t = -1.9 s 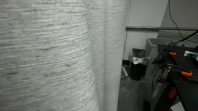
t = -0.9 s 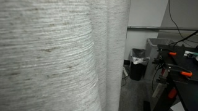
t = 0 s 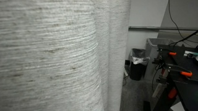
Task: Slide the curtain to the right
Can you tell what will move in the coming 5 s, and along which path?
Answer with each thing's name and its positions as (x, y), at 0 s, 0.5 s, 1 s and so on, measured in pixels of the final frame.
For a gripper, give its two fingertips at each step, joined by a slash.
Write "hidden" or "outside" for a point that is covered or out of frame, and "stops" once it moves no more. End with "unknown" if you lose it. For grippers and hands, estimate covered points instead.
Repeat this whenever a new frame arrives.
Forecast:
light gray curtain: (63, 55) (63, 55) (62, 55) (61, 55) (60, 55) (60, 55) (60, 55) (61, 55) (63, 54) (65, 54) (67, 53)

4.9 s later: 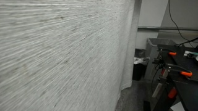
light gray curtain: (66, 53) (71, 53) (72, 54) (71, 55) (72, 55) (69, 55) (65, 54) (62, 54) (64, 53) stops
black robot gripper: outside outside outside (131, 43)/(138, 38) (132, 37)/(139, 32) (134, 30)/(141, 26) (137, 24)/(144, 20) (141, 16)/(146, 14) (142, 4)/(146, 5) outside outside

